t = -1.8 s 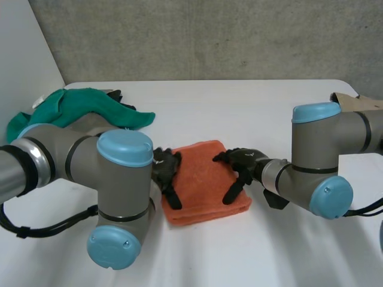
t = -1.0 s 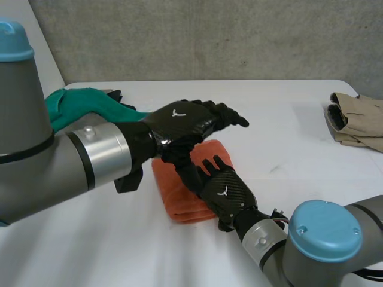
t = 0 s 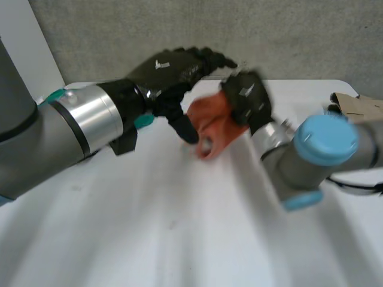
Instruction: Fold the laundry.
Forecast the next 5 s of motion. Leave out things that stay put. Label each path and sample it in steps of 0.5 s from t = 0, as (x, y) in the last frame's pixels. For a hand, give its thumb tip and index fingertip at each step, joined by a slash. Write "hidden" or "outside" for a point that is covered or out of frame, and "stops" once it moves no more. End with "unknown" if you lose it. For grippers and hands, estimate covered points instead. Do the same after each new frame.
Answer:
orange towel: (219, 121) (310, 115) (364, 111) stops
green towel: (75, 118) (75, 118) (75, 118) (75, 118) (78, 113) (131, 93) (184, 146) (197, 188) (194, 185) (186, 176) (186, 89)
left robot hand: (194, 140)/(235, 66) (205, 145)/(242, 73) (206, 128)/(240, 47) (144, 101)/(164, 22) (65, 95)/(68, 64) (143, 73)/(151, 53) (183, 121)/(200, 73) (181, 177)/(204, 124) (190, 171)/(206, 143) (181, 151)/(193, 130) (145, 67)/(155, 50)
right robot hand: (237, 118)/(224, 91) outside outside outside (294, 127)/(274, 75) (308, 129)/(295, 73) (298, 153)/(282, 100) (283, 188)/(263, 139) (293, 196)/(274, 147) (267, 202)/(253, 156) (273, 99)/(264, 70)

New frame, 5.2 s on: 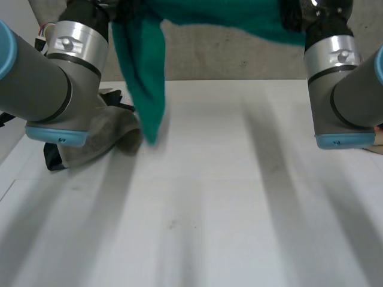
green towel: (189, 33) (206, 172) (208, 173) (217, 90) (200, 53) (204, 158) (211, 151) (181, 131) (201, 168) (213, 41) (216, 106)
left robot hand: (126, 14)/(135, 3) (168, 195)/(175, 161) (152, 191)/(169, 155) (137, 67)/(146, 51) (119, 69)/(124, 48) (127, 179)/(135, 157) (128, 112)/(135, 91) (126, 68)/(132, 41) (115, 142)/(119, 121) outside (116, 127)/(121, 107)
right robot hand: (291, 26)/(284, 9) (275, 166)/(264, 147) (279, 169)/(267, 149) (294, 81)/(284, 60) (292, 65)/(286, 44) (298, 177)/(286, 155) (297, 187)/(287, 155) (285, 176)/(279, 159) (363, 108)/(351, 97) outside (320, 113)/(310, 98)

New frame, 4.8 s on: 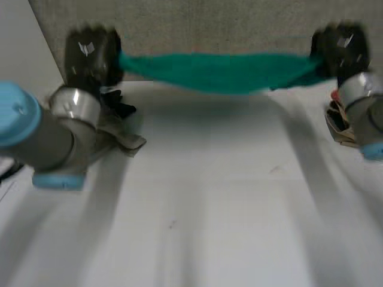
green towel: (223, 72) (206, 157) (205, 163) (205, 163) (204, 160) (212, 195) (220, 172) (218, 167) (227, 166) (230, 165) (226, 178)
left robot hand: (117, 77)/(119, 57) (116, 203)/(124, 183) (121, 184)/(142, 155) (129, 193)/(148, 170) (111, 190)/(129, 169) (75, 262)/(98, 240) (112, 143)/(121, 127) (120, 140)/(132, 92) (121, 165)/(135, 112) (119, 170)/(134, 110) (127, 172)/(142, 114)
right robot hand: (322, 72)/(314, 54) (317, 176)/(306, 165) (311, 179)/(299, 167) (314, 180)/(302, 168) (319, 177)/(307, 166) (350, 224)/(332, 213) (323, 156)/(309, 139) (328, 137)/(318, 90) (355, 171)/(345, 154) (229, 159)/(217, 145) (242, 170)/(214, 122)

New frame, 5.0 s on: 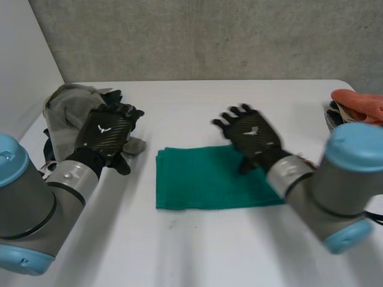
green towel: (226, 178) (212, 175) (202, 177) (196, 179) (196, 179) (193, 176) (231, 110) (296, 76) (360, 91) (375, 101) (374, 103)
left robot hand: (127, 172)/(142, 114) (129, 173)/(144, 114) (161, 185)/(174, 130) (175, 175)/(189, 120) (181, 177)/(219, 115) (196, 200)/(247, 136) (188, 154)/(228, 80) (190, 137)/(227, 60) (204, 157)/(241, 84) (210, 164)/(248, 89) (121, 101)/(127, 35)
right robot hand: (242, 170)/(214, 122) (267, 149)/(253, 126) (236, 174)/(223, 135) (222, 185)/(205, 134) (220, 201)/(198, 149) (210, 205)/(194, 167) (252, 114)/(242, 87) outside outside outside (340, 26)/(353, 0)

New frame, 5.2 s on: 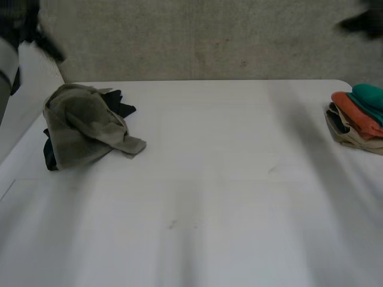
gray towel: (89, 124) (132, 146) (175, 168) (198, 183) (198, 185) (191, 138) (191, 99) (203, 152) (206, 166) (206, 166) (206, 160)
left robot hand: (62, 59)/(45, 0) (127, 120)/(126, 59) (193, 182)/(208, 118) (173, 178)/(191, 117) (165, 168)/(188, 117) (164, 99)/(180, 68) (152, 93)/(162, 70) (156, 180)/(170, 124) (148, 181)/(169, 137) (152, 181)/(172, 154) (148, 164)/(164, 139)
right robot hand: (340, 26)/(353, 0) (324, 74)/(327, 37) (308, 123)/(300, 73) (271, 188)/(262, 132) (240, 211)/(231, 171) (247, 136)/(238, 111) (245, 87)/(234, 64) (259, 146)/(243, 100) (290, 172)/(275, 130) (286, 181)/(279, 168) (290, 166)/(281, 154)

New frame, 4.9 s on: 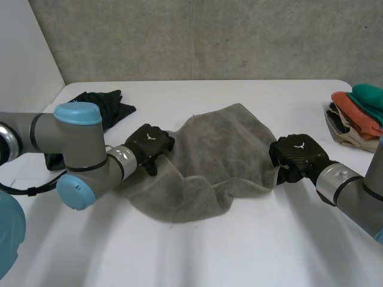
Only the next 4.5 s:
gray towel: (205, 166) (211, 137) (214, 124) (207, 140) (209, 57) (204, 154) (202, 155) (200, 155) (204, 150) (209, 145)
left robot hand: (153, 173)/(171, 148) (126, 127)/(139, 103) (107, 100)/(116, 79) (120, 124)/(128, 105) (128, 81)/(134, 58) (127, 179)/(136, 156) (118, 191)/(127, 169) (109, 203)/(118, 182) (92, 171)/(97, 151) (75, 139)/(77, 120)
right robot hand: (282, 176)/(275, 164) (318, 127)/(308, 113) (339, 93)/(327, 80) (311, 100)/(302, 88) (304, 59)/(299, 40) (287, 157)/(278, 143) (287, 159)/(279, 145) (287, 161)/(279, 147) (324, 138)/(313, 124) (361, 115)/(347, 101)

